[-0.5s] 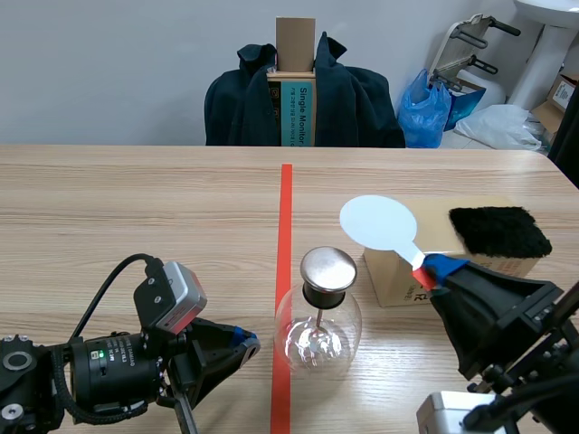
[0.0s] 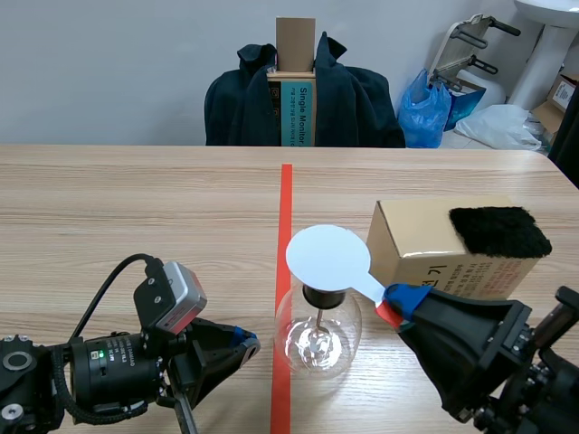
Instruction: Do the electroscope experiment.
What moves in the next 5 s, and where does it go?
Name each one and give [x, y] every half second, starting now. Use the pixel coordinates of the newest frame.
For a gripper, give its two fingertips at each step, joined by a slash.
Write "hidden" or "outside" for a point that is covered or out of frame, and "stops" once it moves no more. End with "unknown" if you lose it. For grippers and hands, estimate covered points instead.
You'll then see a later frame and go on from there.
white paddle with red tape on handle: [336, 265] [366, 250] [396, 235] [422, 224] [428, 229] [435, 234] [439, 239] [433, 241] stops
robot's left gripper: [253, 343]/[253, 343] [253, 343]/[253, 343] [253, 343]/[253, 343] [253, 343]/[253, 343] [252, 345]/[252, 345] [252, 345]/[252, 345] [252, 345]/[252, 345] [241, 329]/[241, 329] [171, 287]/[214, 352] [166, 274]/[220, 354] [166, 274]/[220, 354]
robot's right gripper: [392, 301]/[393, 300] [389, 305]/[389, 304] [405, 287]/[405, 285] [485, 250]/[486, 249] [530, 237]/[531, 235] [471, 236]/[472, 235] [464, 269]/[465, 268] [458, 294]/[487, 237] [510, 389]/[537, 311] [551, 372]/outside [453, 253]/[517, 138]

